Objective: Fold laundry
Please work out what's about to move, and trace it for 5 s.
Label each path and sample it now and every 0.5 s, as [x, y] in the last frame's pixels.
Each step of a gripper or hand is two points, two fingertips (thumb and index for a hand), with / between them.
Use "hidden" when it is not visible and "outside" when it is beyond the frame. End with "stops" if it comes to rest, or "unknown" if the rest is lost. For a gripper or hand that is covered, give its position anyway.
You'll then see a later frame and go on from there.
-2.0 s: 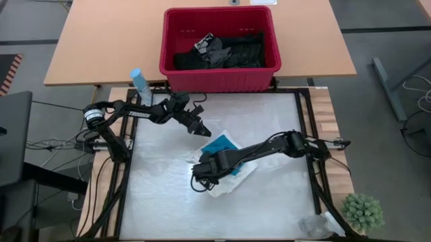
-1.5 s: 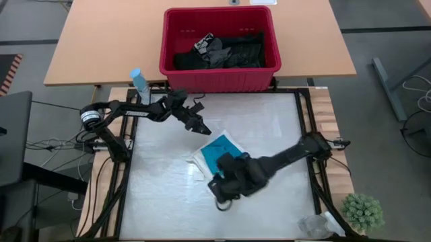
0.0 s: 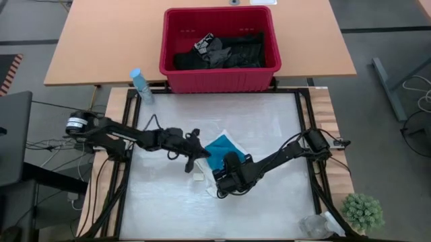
folded blue cloth: [223, 155] [223, 155] [226, 155] [226, 155] [225, 156] [224, 155] [223, 155] [224, 155] [224, 155] [243, 146] [251, 131]
folded white towel: [222, 163] [222, 163] [224, 163] [224, 163] [224, 163] [223, 163] [222, 163] [223, 163] [222, 163] [239, 153] [249, 137]
robot's left gripper: [211, 156]/[211, 156] [212, 163]/[212, 163] [212, 164]/[212, 164] [212, 165]/[212, 165] [215, 168]/[215, 168] [214, 168]/[214, 168] [214, 165]/[214, 165] [205, 148]/[205, 148] [200, 150]/[200, 150] stops
robot's right gripper: [226, 162]/[226, 162] [224, 160]/[225, 160] [213, 166]/[214, 166] [216, 174]/[216, 174] [223, 160]/[223, 160] [228, 160]/[229, 160] [227, 156]/[228, 156] [217, 164]/[217, 164] [224, 161]/[225, 161] [250, 152]/[250, 152] [248, 133]/[249, 133]

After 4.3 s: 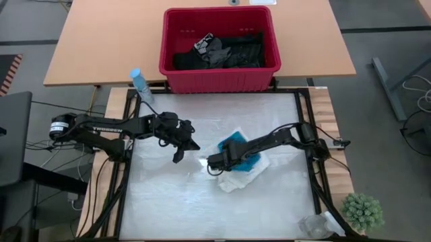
folded blue cloth: [239, 152] [248, 137] [251, 131] [251, 130] [251, 130] [252, 130] [262, 128] [273, 121] stops
folded white towel: [236, 160] [245, 144] [249, 137] [249, 137] [249, 137] [250, 137] [260, 135] [272, 128] stops
robot's left gripper: [200, 148]/[200, 148] [201, 148]/[201, 148] [201, 143]/[201, 143] [219, 146]/[219, 146] [227, 148]/[227, 148] [232, 152]/[232, 152] [254, 157]/[254, 157] [273, 144]/[273, 144] [273, 139]/[273, 139] [234, 80]/[234, 80] [200, 58]/[200, 58]
robot's right gripper: [238, 158]/[238, 158] [250, 139]/[250, 139] [247, 134]/[248, 134] [259, 157]/[260, 157] [253, 178]/[254, 177] [278, 164]/[278, 163] [284, 156]/[284, 155] [287, 165]/[288, 164] [275, 164]/[275, 164] [282, 159]/[282, 159] [275, 155]/[275, 155]

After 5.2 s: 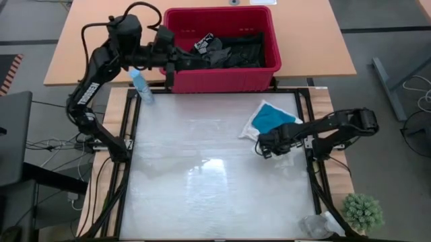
folded blue cloth: [273, 122] [271, 114] stops
folded white towel: [272, 128] [272, 119] stops
gray Puma boxer briefs: [212, 52] [212, 52] [212, 52] [212, 52] [212, 52] [212, 52] [212, 52] [212, 51] [213, 48] [212, 63] [209, 91]
hand on the right: outside outside outside outside outside [227, 217]/[251, 193] [232, 188]/[248, 173] [239, 194]/[251, 179] [243, 197]/[254, 182] outside outside
robot's left gripper: [200, 58]/[200, 58] [201, 56]/[201, 56] [198, 57]/[198, 58] [191, 48]/[195, 57] [178, 35]/[183, 43] [180, 37]/[185, 44] [192, 45]/[197, 50] [198, 50]/[203, 55] [196, 48]/[201, 53] [188, 39]/[193, 44] [175, 30]/[179, 35]
robot's right gripper: [280, 151]/[280, 151] [288, 135]/[288, 135] [288, 131]/[289, 131] [250, 114]/[251, 114] [227, 47]/[229, 46] [212, 26]/[221, 20] [219, 48]/[227, 44] [223, 62]/[228, 56] [223, 49]/[223, 49] [223, 28]/[224, 27] [208, 64]/[208, 64]

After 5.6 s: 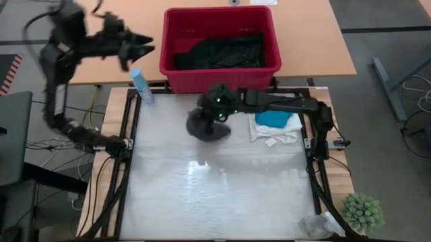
gray Puma boxer briefs: [206, 125] [193, 168] [200, 176] [201, 176] [201, 176] [201, 175] [203, 161] [202, 154] [184, 179] [183, 175] [184, 166]
robot's left gripper: [152, 38]/[154, 44] [120, 73]/[121, 80] [152, 105]/[153, 110] [187, 133]/[187, 142] [195, 152]/[192, 159] [193, 154]/[192, 158] [193, 141]/[192, 141] [187, 135]/[187, 135] [169, 157]/[169, 157] stops
robot's right gripper: [193, 120]/[193, 119] [210, 172]/[210, 169] [226, 196]/[225, 187] [237, 187]/[238, 178] [239, 182]/[240, 173] [239, 184]/[241, 175] [234, 168]/[238, 160] [215, 138]/[218, 130] [208, 146]/[208, 137] [199, 170]/[197, 163] [197, 175]/[196, 172]

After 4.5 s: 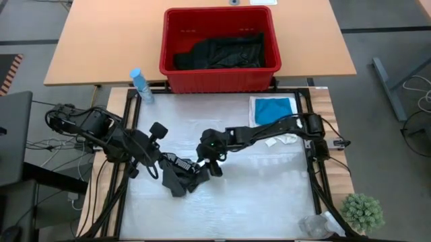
gray Puma boxer briefs: [183, 175] [184, 166] [185, 157] [195, 130] [203, 115] [206, 163] [209, 183] [209, 174] [204, 167] [203, 182] [209, 202]
robot's left gripper: [165, 158]/[165, 158] [166, 157]/[166, 157] [168, 140]/[168, 140] [173, 105]/[173, 105] [179, 110]/[179, 110] [179, 168]/[179, 168] [174, 183]/[174, 183] [174, 161]/[174, 161] [172, 154]/[172, 154] [166, 191]/[166, 191] [166, 184]/[166, 184]
robot's right gripper: [199, 170]/[197, 163] [197, 175]/[196, 172] [204, 138]/[204, 138] [225, 94]/[225, 93] [242, 96]/[242, 96] [249, 149]/[249, 148] [246, 168]/[246, 168] [235, 146]/[235, 146] [234, 144]/[235, 143] [244, 190]/[244, 189] [238, 175]/[238, 175]

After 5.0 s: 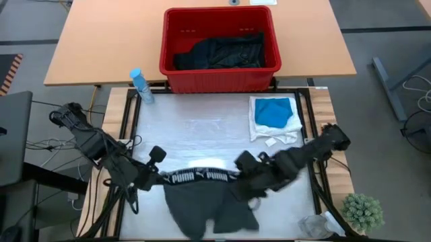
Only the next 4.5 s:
gray Puma boxer briefs: [209, 202] [201, 182] [202, 175] [202, 174] [202, 174] [202, 174] [202, 175] [197, 182] stops
robot's left gripper: [166, 184]/[166, 184] [169, 158]/[169, 158] [172, 147]/[172, 150] [170, 149]/[170, 157] [169, 161]/[170, 167] [169, 178]/[169, 178] [170, 192]/[170, 192] [170, 200]/[170, 200] [165, 183]/[165, 183] [165, 179]/[165, 179]
robot's right gripper: [238, 175]/[238, 175] [224, 149]/[224, 148] [220, 136]/[224, 130] [219, 137]/[226, 128] [218, 135]/[225, 127] [219, 134]/[225, 125] [219, 134]/[225, 125] [215, 136]/[222, 127] [207, 140]/[214, 132] [204, 143]/[210, 136]

